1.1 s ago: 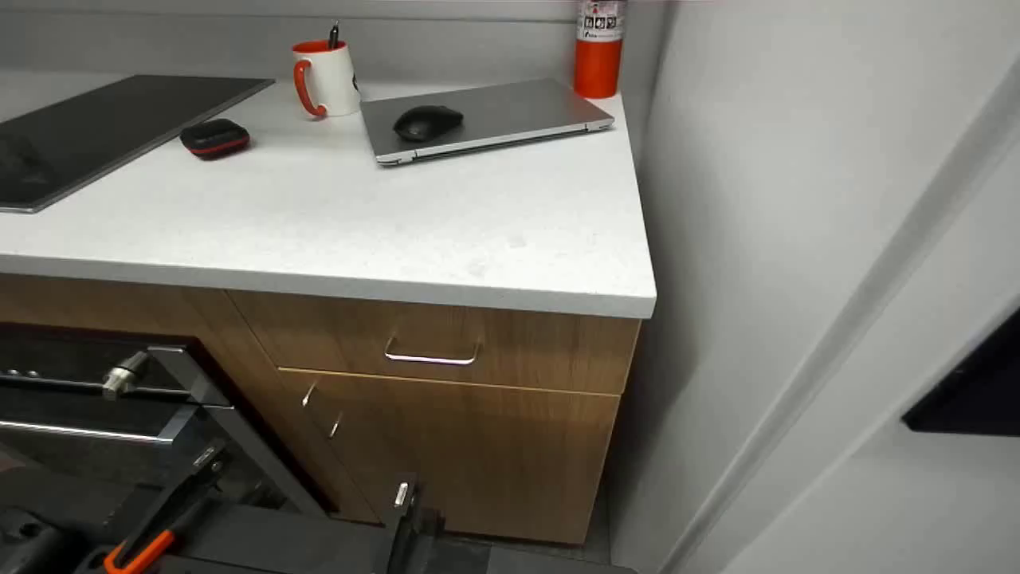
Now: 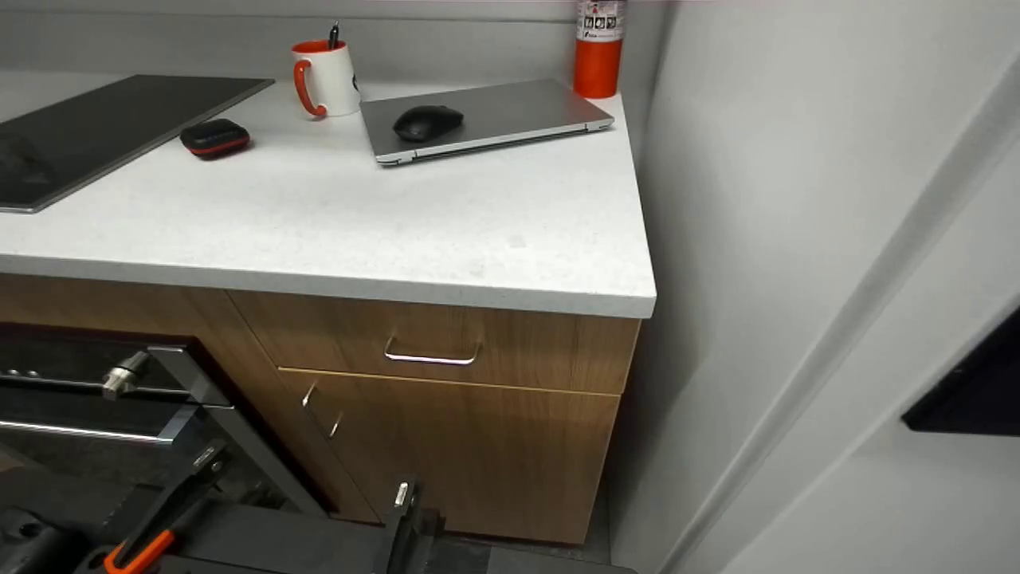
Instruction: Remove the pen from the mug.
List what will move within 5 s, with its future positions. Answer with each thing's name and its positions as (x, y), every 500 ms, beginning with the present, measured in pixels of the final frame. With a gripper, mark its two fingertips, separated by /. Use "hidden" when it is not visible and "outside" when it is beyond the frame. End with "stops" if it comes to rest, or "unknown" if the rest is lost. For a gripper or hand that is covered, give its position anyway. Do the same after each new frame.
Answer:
black robot gripper: outside (274, 0)/(328, 19) (266, 0)/(321, 19) (256, 0)/(311, 19) (258, 0)/(314, 22) (260, 0)/(318, 21) (262, 0)/(324, 18) (260, 0)/(324, 18) (288, 10)/(347, 24) (297, 15)/(350, 27) (325, 27)/(341, 32)

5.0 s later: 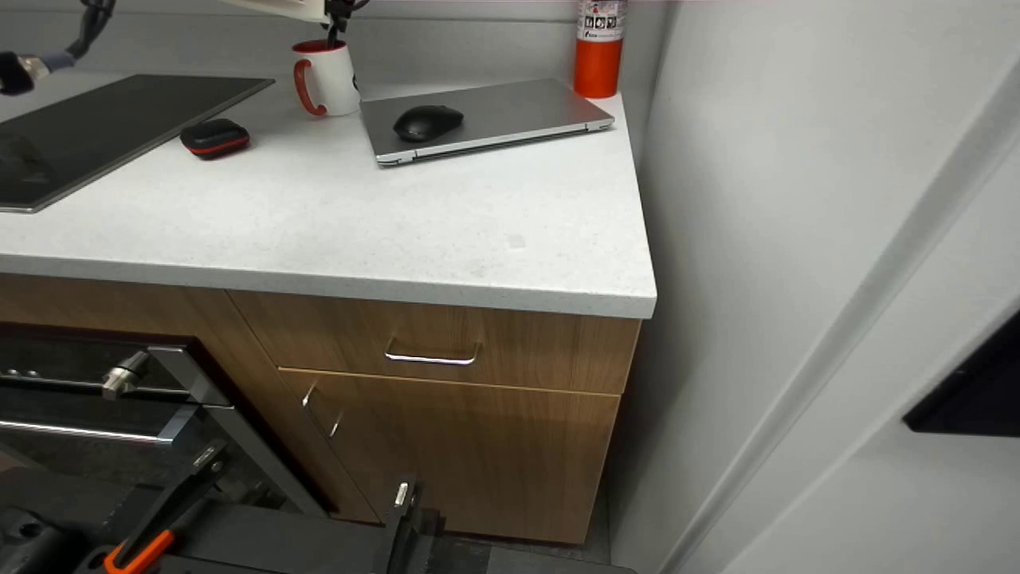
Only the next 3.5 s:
black pen: (327, 65) (328, 43) (329, 21) (329, 3) (319, 43) (298, 125) (277, 163) (282, 177)
black robot gripper: (325, 27)/(341, 32) outside outside outside (335, 3)/(346, 8) (322, 90)/(333, 97) (293, 121)/(318, 130) (279, 121)/(327, 134)

